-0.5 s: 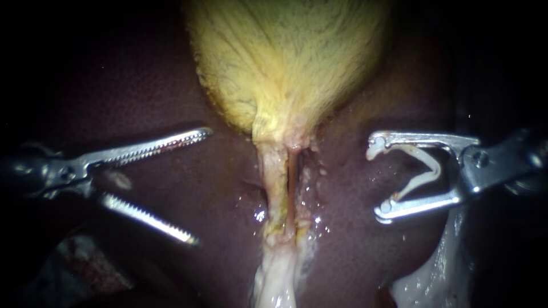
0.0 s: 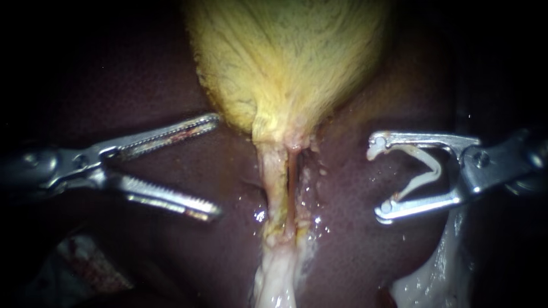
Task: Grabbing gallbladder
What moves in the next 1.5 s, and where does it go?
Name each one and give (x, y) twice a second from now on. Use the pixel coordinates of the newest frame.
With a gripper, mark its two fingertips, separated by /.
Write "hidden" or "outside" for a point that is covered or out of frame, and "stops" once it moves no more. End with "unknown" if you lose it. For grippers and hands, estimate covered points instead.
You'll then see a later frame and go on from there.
left gripper: (218, 118)/(219, 213) (260, 112)/(266, 164) (281, 118)/(288, 131) (282, 121)/(286, 133)

